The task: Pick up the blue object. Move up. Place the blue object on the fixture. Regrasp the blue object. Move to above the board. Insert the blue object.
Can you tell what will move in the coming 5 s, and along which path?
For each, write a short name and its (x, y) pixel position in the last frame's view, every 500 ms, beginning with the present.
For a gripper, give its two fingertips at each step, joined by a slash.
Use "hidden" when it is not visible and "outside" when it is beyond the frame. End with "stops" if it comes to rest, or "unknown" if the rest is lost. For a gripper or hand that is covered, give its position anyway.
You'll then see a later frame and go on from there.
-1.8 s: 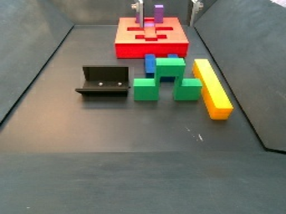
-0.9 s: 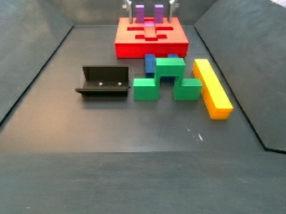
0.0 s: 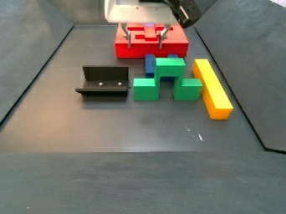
blue U-shaped block: (163, 68) (163, 68) (163, 68) (162, 68) (162, 68) (162, 69) (163, 64) (165, 59) (167, 55) (153, 42) (134, 28)
gripper: (129, 45)/(157, 47) (131, 52)/(158, 52) (133, 58)/(159, 58) (141, 61)/(153, 61) (140, 60)/(152, 60) (141, 62)/(153, 62) (142, 62)/(154, 62) (143, 48)/(155, 47) (143, 48)/(155, 48) (130, 34)/(143, 35) (112, 15)/(126, 17)

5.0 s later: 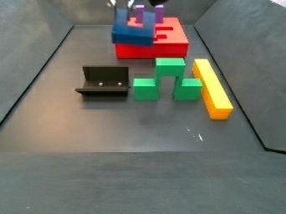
blue U-shaped block: (134, 28) (123, 25) (112, 22) (103, 23) (97, 35) (95, 51) (97, 60) (99, 66) (100, 69) stops
gripper: (112, 15)/(126, 17) (100, 4)/(114, 7) (92, 2)/(106, 4) (81, 4)/(96, 5) (74, 20)/(90, 21) (71, 38)/(87, 38) (74, 45)/(90, 45) (75, 52)/(90, 52) (66, 52)/(99, 52) (60, 49)/(94, 50) (55, 38)/(89, 38)

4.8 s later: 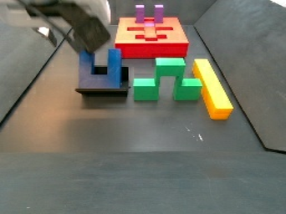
gripper: (54, 42)/(88, 42) (58, 33)/(92, 31) (55, 27)/(89, 27) (56, 20)/(89, 22) (56, 19)/(90, 21) (57, 31)/(90, 33) (61, 43)/(92, 45) (64, 56)/(95, 57) (67, 60)/(97, 61) (76, 60)/(90, 60) (78, 59)/(91, 59)

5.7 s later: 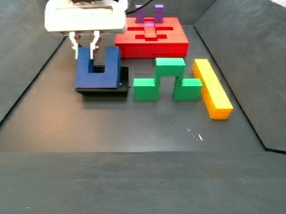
blue U-shaped block: (98, 67) (84, 20) hidden hidden hidden hidden hidden hidden hidden (143, 6) (147, 13)
gripper: (77, 58)/(91, 58) (60, 1)/(77, 0) outside outside outside outside outside outside outside outside outside

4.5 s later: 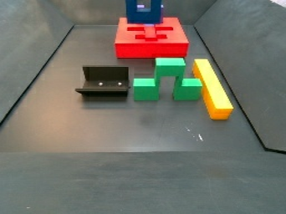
blue U-shaped block: (143, 6) (147, 13) (151, 18) (154, 20) (153, 20) (149, 21) (147, 23) (149, 27) (150, 32) stops
gripper: outside outside (132, 8)/(144, 9) (136, 7)/(148, 9) (134, 9)/(146, 10) (127, 10)/(139, 11) (130, 12)/(142, 12) (134, 13)/(146, 13) (132, 26)/(143, 26) stops

